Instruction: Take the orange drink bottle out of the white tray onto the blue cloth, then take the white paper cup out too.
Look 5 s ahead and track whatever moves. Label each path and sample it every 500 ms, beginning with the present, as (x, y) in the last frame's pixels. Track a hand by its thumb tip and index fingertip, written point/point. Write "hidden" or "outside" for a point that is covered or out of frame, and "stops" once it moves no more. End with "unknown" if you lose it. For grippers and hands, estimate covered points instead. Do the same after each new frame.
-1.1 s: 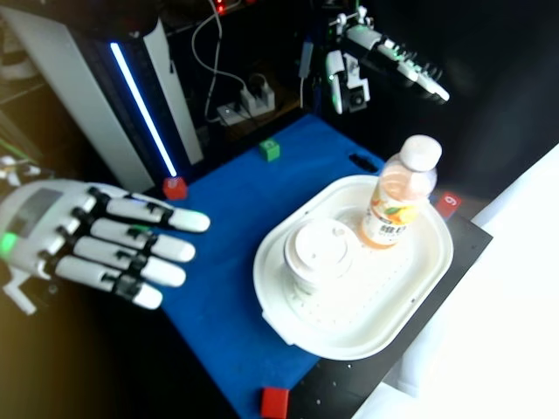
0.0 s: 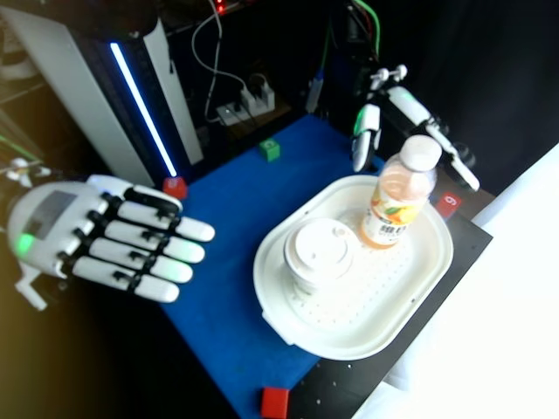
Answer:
orange drink bottle: (398, 194) (390, 196) (371, 165) (345, 105) (319, 129) (317, 146) stops
white paper cup with lid: (318, 255) (318, 255) (318, 255) (318, 256) (319, 257) (321, 258) (321, 258) (321, 258) (321, 258) hidden (213, 203)
left robot hand: (178, 208)/(211, 233) (181, 210)/(214, 235) (180, 215)/(212, 241) (182, 214)/(215, 238) (181, 215)/(214, 240) (199, 217)/(237, 241) (244, 222)/(295, 244) (289, 228)/(354, 246) (305, 225)/(374, 241) (259, 187)/(326, 198) (191, 167)/(253, 170)
right robot hand: (357, 168)/(476, 187) (355, 194)/(448, 197) (336, 170)/(418, 182) (312, 115)/(375, 141) (291, 124)/(359, 156) (296, 121)/(397, 152) (310, 111)/(410, 128) (324, 100)/(424, 105) (333, 95)/(432, 92) (334, 95)/(429, 96) (330, 91)/(427, 96)

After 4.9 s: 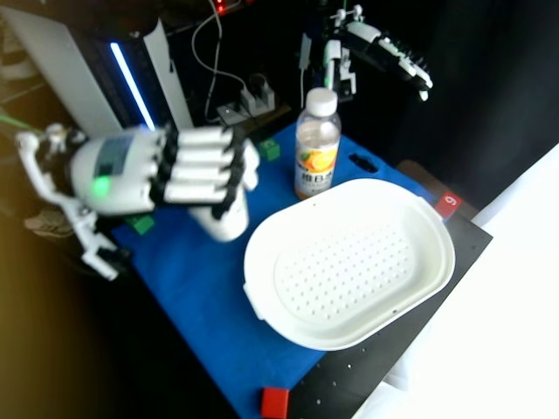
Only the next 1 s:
white paper cup with lid: (218, 196) (194, 231) (194, 231)
left robot hand: (194, 159)/(254, 157) (179, 199)/(249, 223) (182, 157)/(231, 166)
right robot hand: (328, 91)/(425, 97) (335, 94)/(433, 91) (340, 96)/(436, 88)

